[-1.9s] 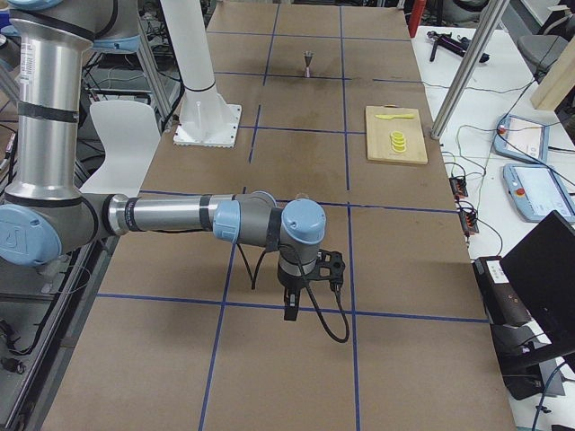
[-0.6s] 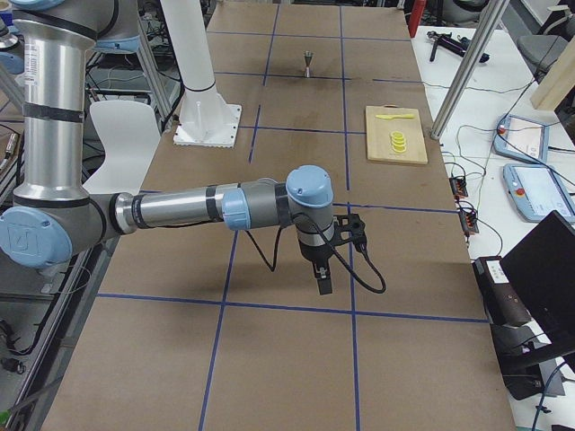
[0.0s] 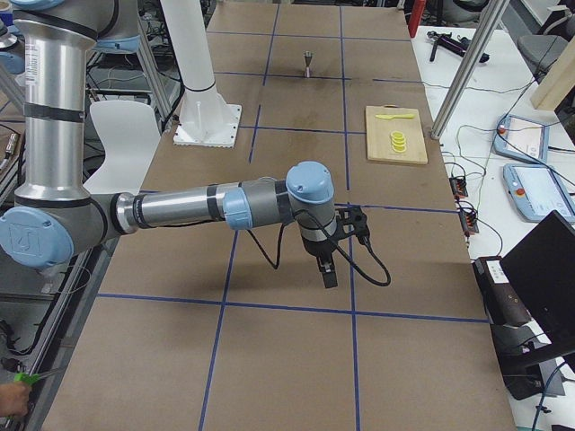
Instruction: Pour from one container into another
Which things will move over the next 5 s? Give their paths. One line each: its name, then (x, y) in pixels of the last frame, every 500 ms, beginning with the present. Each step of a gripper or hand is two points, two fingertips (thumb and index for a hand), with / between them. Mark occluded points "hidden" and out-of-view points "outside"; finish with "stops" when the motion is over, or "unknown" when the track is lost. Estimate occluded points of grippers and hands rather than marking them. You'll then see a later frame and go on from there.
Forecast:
green-handled reacher tool: (43, 374) (57, 346) (74, 316) (92, 286) (98, 273) (80, 276) (60, 285) (68, 291) (72, 298) (84, 283) (104, 247)
hand on the left: (29, 385)/(26, 407) (47, 347)/(42, 366) (66, 310)/(62, 326) (86, 273)/(83, 286) (90, 257)/(86, 269) (60, 260)/(55, 270) (21, 267)/(15, 274) outside outside (83, 244)/(91, 241) (97, 190)/(100, 197)
robot's left gripper: outside outside/(331, 4) (333, 14)/(325, 22) (320, 31)/(315, 38) (309, 42)/(305, 51) (306, 50)/(302, 59) (305, 58)/(302, 67) (306, 62)/(303, 70) stops

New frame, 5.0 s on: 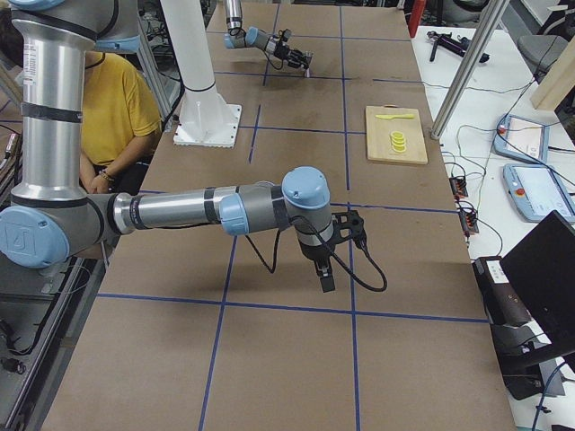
metal jigger: (308, 64) (308, 64) (308, 64) (308, 63) (309, 62) (310, 62) (314, 65) (318, 71) (322, 81) (326, 91) (328, 94)
hand on the right: (91, 187)/(93, 194) (94, 187)/(97, 194) (98, 187)/(101, 194) (101, 188)/(103, 194) (102, 188)/(105, 194) (103, 188)/(106, 194) (102, 188)/(105, 194) (99, 176)/(101, 181) (92, 146)/(92, 147) (86, 117)/(82, 113) outside
robot's left gripper: (307, 65)/(305, 70) (308, 65)/(306, 69) (308, 66)/(306, 70) (308, 67)/(306, 70) (308, 66)/(307, 68) (309, 64)/(308, 66) (313, 65)/(311, 67) (316, 76)/(313, 78) (317, 92)/(312, 93) (326, 101)/(322, 102) (328, 101)/(324, 102)
robot's right gripper: (320, 258)/(328, 288) (321, 257)/(329, 288) (321, 258)/(329, 288) (320, 258)/(328, 288) (320, 258)/(328, 288) (321, 257)/(329, 287) (325, 254)/(334, 284) (327, 252)/(336, 282) (326, 252)/(336, 282) (326, 253)/(336, 282) (329, 238)/(335, 268)

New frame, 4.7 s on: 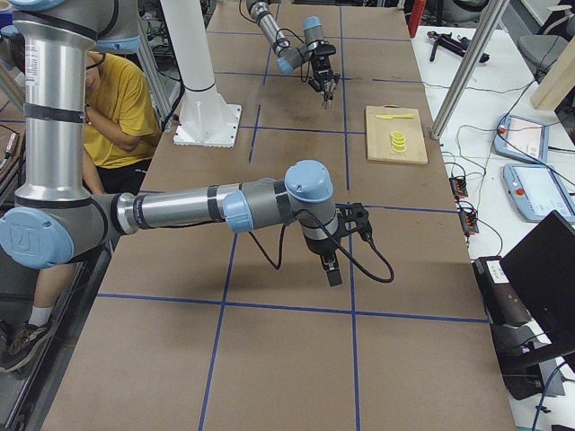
hand on the right: (84, 106)/(79, 101) outside outside outside outside outside (114, 187)/(117, 192) stops
robot's right gripper: (327, 252)/(336, 282) (329, 221)/(333, 250) (322, 181)/(326, 207) (319, 178)/(322, 201) (314, 177)/(315, 198) (310, 179)/(309, 198) (307, 180)/(307, 197) (306, 188)/(306, 204) (306, 192)/(306, 208) (306, 197)/(305, 212) (306, 198)/(305, 213)

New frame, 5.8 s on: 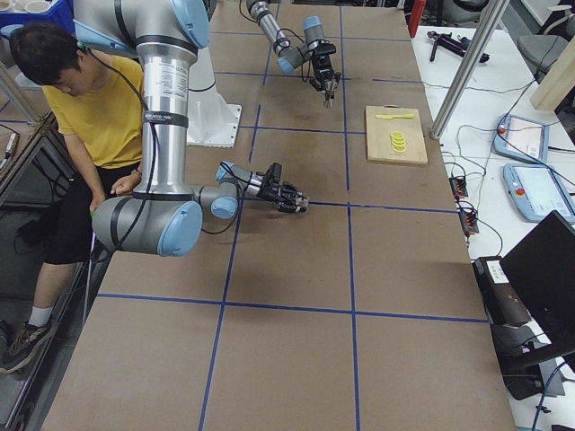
small clear glass cup: (302, 203) (304, 197) (313, 188) (337, 172) (360, 151) (372, 129) (358, 117) (343, 106) (336, 99) stops
green-handled reacher tool: (89, 271) hidden hidden hidden (109, 245) (112, 241) (109, 244) (107, 246) (106, 248) (108, 246) (103, 251)
hand on the left: (93, 210)/(100, 215) (98, 208)/(104, 213) (100, 209)/(107, 213) (100, 212)/(109, 214) (101, 214)/(111, 216) stops
robot's right gripper: (307, 201)/(307, 210) (308, 194)/(308, 204) (313, 187)/(314, 196) (338, 176)/(340, 183) (367, 152)/(371, 158) (379, 126)/(384, 129) (358, 107)/(363, 108) (342, 105)/(346, 104) (338, 103)/(343, 102) stops

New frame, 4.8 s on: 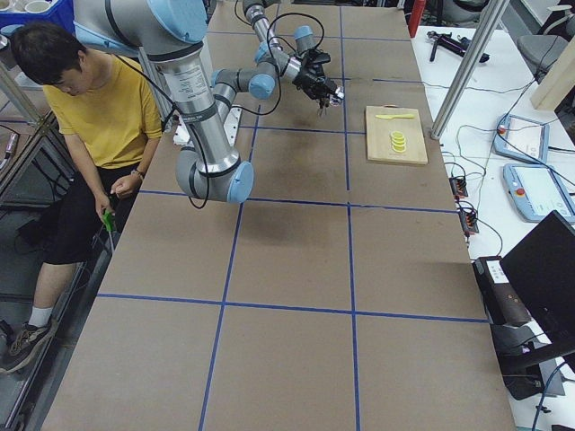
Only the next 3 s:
green-handled reacher tool: (111, 241) (89, 269) (100, 260) (101, 258) (97, 258) (103, 250) (111, 241)
robot's right gripper: (338, 101)/(344, 98) (338, 99)/(343, 96) (336, 97)/(341, 93) (334, 95)/(339, 90) (332, 94)/(337, 89) stops

